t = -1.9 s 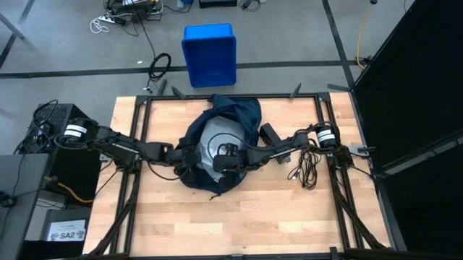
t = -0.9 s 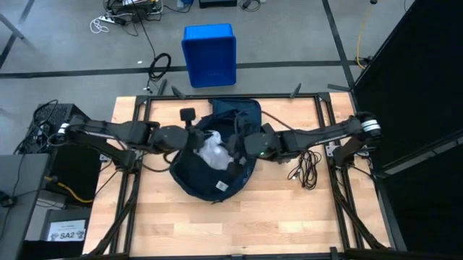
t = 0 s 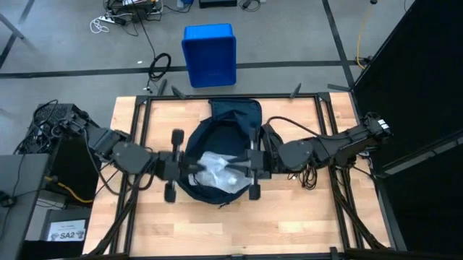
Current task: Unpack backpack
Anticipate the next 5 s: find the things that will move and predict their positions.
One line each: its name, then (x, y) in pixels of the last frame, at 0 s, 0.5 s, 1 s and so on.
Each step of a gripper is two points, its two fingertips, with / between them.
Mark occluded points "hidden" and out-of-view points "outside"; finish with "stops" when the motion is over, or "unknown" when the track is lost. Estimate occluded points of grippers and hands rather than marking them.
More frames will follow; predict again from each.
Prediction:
translucent mesh zipper pouch: (221, 173) (229, 207) (222, 203) (216, 200) (214, 200) (215, 201) (218, 201) (219, 196) (225, 195) (239, 201) (245, 205)
dark blue backpack: (219, 154) (219, 154) (217, 145) (215, 136) (214, 132) (213, 133) (213, 133) (212, 131) stops
robot's left gripper: (206, 169)/(206, 169) (211, 204)/(211, 204) (218, 217)/(218, 217) (212, 214)/(212, 214) (200, 198)/(200, 198) (207, 209)/(207, 210) (208, 211)/(207, 214) (209, 208)/(208, 211) (209, 207)/(208, 210) (211, 207)/(210, 210) (215, 203)/(214, 206)
robot's right gripper: (223, 164)/(223, 164) (228, 191)/(228, 191) (224, 219)/(224, 219) (220, 210)/(220, 210) (221, 198)/(221, 198) (230, 205)/(230, 204) (221, 236)/(220, 227) (213, 231)/(212, 216) (231, 210)/(231, 203) (244, 221)/(246, 212) (244, 222)/(246, 212)

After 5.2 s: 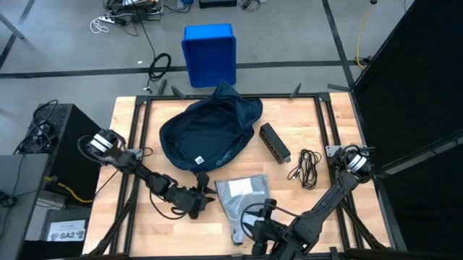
translucent mesh zipper pouch: (245, 206) (246, 207) (247, 207) (248, 208) (249, 204) (251, 198) (247, 194) (224, 194) (221, 195) (218, 195) (216, 195)
robot's left gripper: (217, 193)/(216, 198) (220, 181)/(216, 192) (225, 180)/(221, 190) (224, 181)/(222, 188) (222, 185)/(222, 185) (221, 187)/(221, 187) (216, 209)/(216, 209) (206, 221)/(206, 221) (204, 214)/(204, 214) (203, 208)/(203, 208) (210, 207)/(210, 210)
robot's right gripper: (243, 221)/(246, 213) (242, 223)/(244, 216) (239, 227)/(240, 221) outside/(243, 253) (241, 258)/(240, 252) (254, 230)/(254, 229) (265, 210)/(265, 210) (246, 195)/(246, 195) (239, 199)/(241, 194) (238, 206)/(239, 198) (237, 203)/(240, 195)

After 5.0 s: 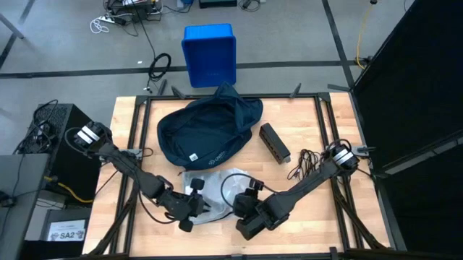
robot's left gripper: (210, 207)/(210, 210) (211, 204)/(210, 207) (211, 196)/(211, 199) (209, 187)/(209, 190) (188, 161)/(188, 165) (194, 166)/(194, 169) (207, 181)/(207, 189) (238, 201)/(236, 216) (246, 203)/(246, 218) (246, 200)/(247, 215) (248, 196)/(249, 210)
robot's right gripper: (237, 203)/(240, 195) (236, 218)/(237, 208) (217, 226)/(216, 220) (227, 201)/(226, 199) (264, 180)/(264, 178) (265, 182)/(265, 180) (262, 174)/(262, 172) (260, 174)/(260, 171) (269, 195)/(268, 194) (270, 197)/(270, 197) (263, 194)/(263, 194)

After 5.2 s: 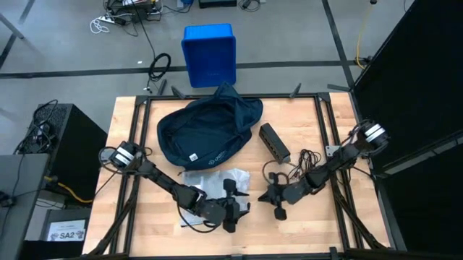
robot's left gripper: (249, 196)/(249, 211) (246, 202)/(245, 216) (246, 204)/(244, 219) (245, 205)/(244, 220) (244, 202)/(242, 217) (243, 199)/(242, 213) (243, 198)/(242, 212) (244, 196)/(243, 210) (244, 196)/(244, 210) (243, 196)/(242, 210) (243, 192)/(243, 206)
robot's right gripper: (258, 200)/(258, 200) (248, 208)/(248, 208) (245, 216)/(245, 216) (243, 211)/(243, 211) (242, 209)/(242, 208) (241, 208)/(241, 208) (245, 214)/(245, 213) (247, 206)/(247, 205) (242, 210)/(242, 202) (243, 213)/(243, 211) (246, 219)/(246, 219)

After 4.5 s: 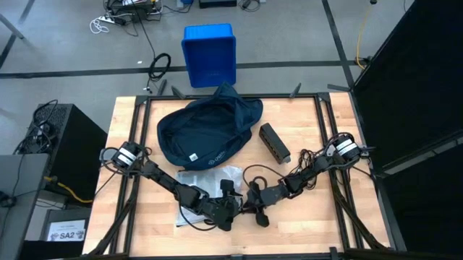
robot's left gripper: (243, 196)/(242, 210) (243, 192)/(243, 206) (244, 198)/(243, 211) (244, 208)/(241, 221) (241, 208)/(239, 221) (239, 203)/(238, 213) (236, 203)/(237, 210) (231, 199)/(232, 207) (233, 201)/(234, 209) (233, 207)/(233, 207) (231, 207)/(231, 207)
robot's right gripper: (243, 213)/(243, 211) (246, 219)/(246, 219) (245, 220)/(245, 220) (240, 220)/(240, 220) (238, 218)/(238, 218) (233, 212)/(233, 212) (231, 207)/(231, 207) (231, 206)/(231, 206) (231, 207)/(231, 207) (231, 208)/(231, 208) (238, 220)/(237, 219)

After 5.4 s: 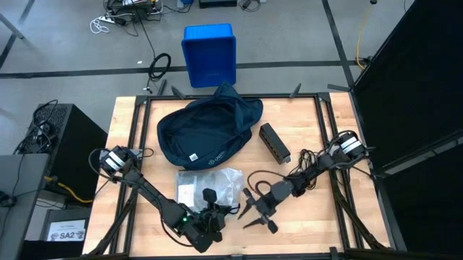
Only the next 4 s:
robot's left gripper: (231, 207)/(231, 207) (232, 207)/(232, 207) (237, 212)/(237, 212) (240, 213)/(240, 213) (241, 216)/(241, 216) (242, 216)/(242, 216) (220, 212)/(220, 212) (217, 222)/(217, 222) (218, 226)/(218, 226)
robot's right gripper: (243, 228)/(238, 221) (242, 213)/(241, 205) (242, 211)/(240, 205) (238, 211)/(236, 202) (238, 210)/(235, 203) (237, 211)/(236, 208) (236, 207)/(236, 207) (233, 220)/(232, 218) (227, 224)/(222, 213)

